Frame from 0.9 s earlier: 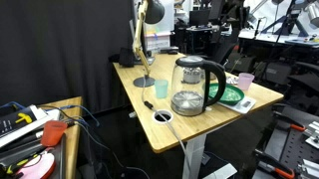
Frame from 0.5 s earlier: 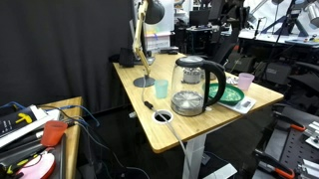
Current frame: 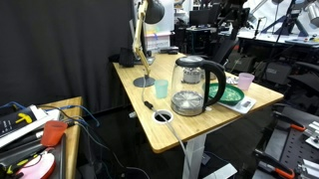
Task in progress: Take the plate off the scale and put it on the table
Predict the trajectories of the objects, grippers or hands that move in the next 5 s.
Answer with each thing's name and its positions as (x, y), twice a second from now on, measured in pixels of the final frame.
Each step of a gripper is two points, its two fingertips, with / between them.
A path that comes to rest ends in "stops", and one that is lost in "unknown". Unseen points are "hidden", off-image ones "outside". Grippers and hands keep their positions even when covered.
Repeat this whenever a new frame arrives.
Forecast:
black robot gripper: (220, 31)/(238, 36) (225, 40)/(245, 45) (225, 40)/(245, 45) (223, 51)/(243, 56) (220, 64)/(240, 68) (219, 65)/(239, 70) (221, 67)/(242, 70) (224, 73)/(243, 77) (227, 79)/(243, 84) (231, 84)/(240, 88) (231, 85)/(235, 87)

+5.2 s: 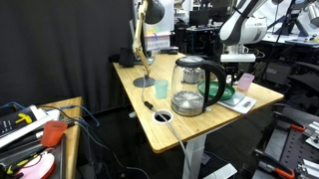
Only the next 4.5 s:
green plate: (216, 90) (212, 87) (210, 86) (208, 86) (204, 86) (195, 88) (183, 87) (181, 87) stops
black robot gripper: (230, 85)/(232, 87) (225, 84)/(228, 85) (223, 82)/(226, 83) (221, 80)/(224, 81) (218, 79)/(220, 81) (209, 83)/(211, 85) (196, 81)/(199, 83) (195, 78)/(202, 80) (197, 75)/(208, 78) (198, 72)/(213, 75)

